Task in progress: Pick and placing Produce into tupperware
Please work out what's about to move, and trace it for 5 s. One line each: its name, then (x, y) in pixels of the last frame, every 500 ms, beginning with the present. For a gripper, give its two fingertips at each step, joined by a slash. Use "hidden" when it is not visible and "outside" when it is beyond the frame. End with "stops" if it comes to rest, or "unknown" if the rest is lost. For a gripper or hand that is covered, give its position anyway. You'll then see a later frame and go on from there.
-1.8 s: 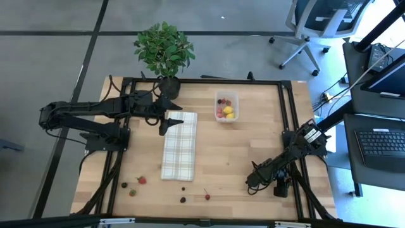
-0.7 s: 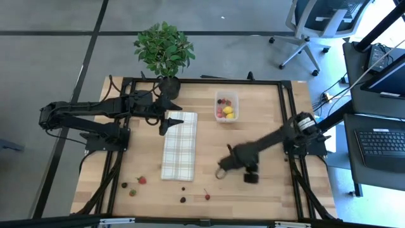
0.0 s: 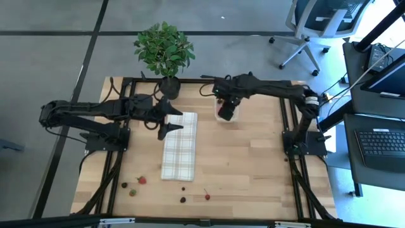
robot's right gripper: (228, 108)/(230, 104) (226, 113)/(229, 106) (240, 127)/(242, 120) (260, 155)/(261, 149) (285, 157)/(287, 151) (283, 167)/(284, 161) (284, 169)/(284, 163) (284, 170)/(285, 163) (283, 174)/(282, 163) (291, 167)/(290, 158) (288, 168)/(287, 159)

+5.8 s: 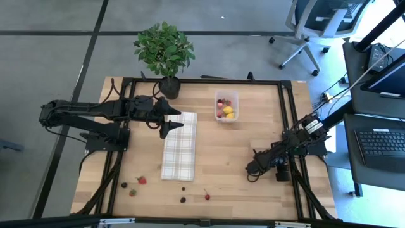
robot's right gripper: (287, 166)/(286, 160) (286, 165)/(285, 159) (286, 163)/(285, 160) (285, 163)/(284, 161) (282, 162)/(282, 160) (275, 162)/(275, 160) (256, 146)/(256, 144) (224, 108)/(225, 106) (224, 108)/(225, 107) (223, 112)/(226, 107) (218, 103)/(223, 95)

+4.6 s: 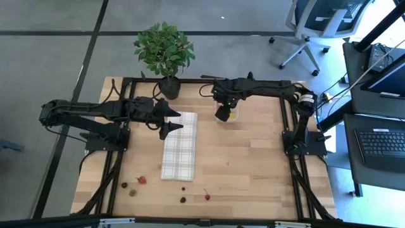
robot's left gripper: (181, 115)/(183, 125) (181, 116)/(183, 126) (178, 123)/(179, 133) (179, 134)/(176, 146) (179, 142)/(174, 154) stops
robot's right gripper: (223, 112)/(227, 106) (218, 101)/(223, 93) (209, 129)/(211, 119) (200, 182)/(200, 171) (207, 197)/(205, 187) (207, 200)/(205, 190) (204, 206)/(202, 197) (207, 204)/(205, 195) (208, 201)/(206, 194) (207, 197)/(207, 195) (206, 196)/(206, 195)

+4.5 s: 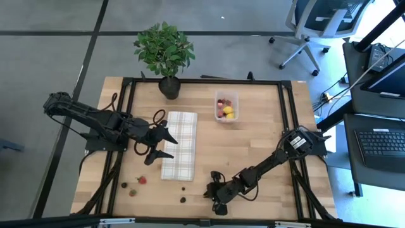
robot's left gripper: (178, 144)/(174, 156) (178, 144)/(174, 156) (178, 144)/(174, 156) (178, 144)/(174, 156) (177, 143)/(174, 155) (177, 143)/(174, 155) (177, 143)/(174, 155) (176, 150)/(171, 162) (174, 170)/(169, 183) (182, 181)/(179, 194) (184, 182)/(182, 194)
robot's right gripper: (207, 197)/(207, 195) (206, 196)/(206, 195) (205, 179)/(205, 178) (218, 113)/(218, 113) (222, 108)/(223, 108) (225, 108)/(225, 108) (223, 109)/(226, 106) (212, 128)/(212, 121) (229, 160)/(230, 150) (232, 163)/(233, 154) (232, 163)/(233, 154)

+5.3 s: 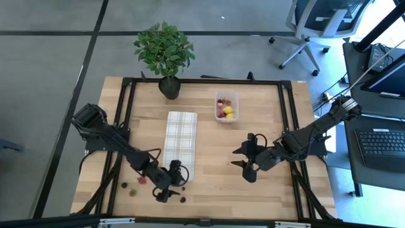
robot's left gripper: (185, 182)/(180, 194) (185, 183)/(181, 194) (187, 185)/(184, 194) (186, 186)/(184, 192) (185, 191)/(185, 192) (207, 157)/(207, 158) (222, 107)/(222, 108) (223, 108)/(224, 109) (225, 106)/(227, 110) (227, 93)/(230, 103) (200, 101)/(199, 114)

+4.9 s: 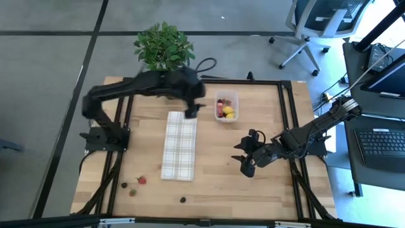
blackberry: (183, 199) (183, 199) (183, 199) hidden hidden hidden hidden hidden hidden (197, 193) (197, 193)
robot's left gripper: (205, 93)/(205, 106) (183, 157)/(177, 170) (184, 194)/(177, 206) (186, 194)/(182, 206) (185, 193)/(183, 205) (184, 195)/(183, 204) (184, 196)/(183, 203) (184, 197)/(184, 200) (184, 198)/(184, 199) (183, 196)/(182, 198) (184, 184)/(184, 189)
robot's right gripper: (232, 157)/(234, 148) (233, 157)/(235, 148) (232, 157)/(234, 148) (232, 157)/(234, 148) (232, 157)/(234, 148) (232, 157)/(234, 148) (232, 157)/(234, 148) (232, 157)/(234, 148) (233, 157)/(235, 148) (221, 170)/(222, 160) (205, 187)/(205, 173)

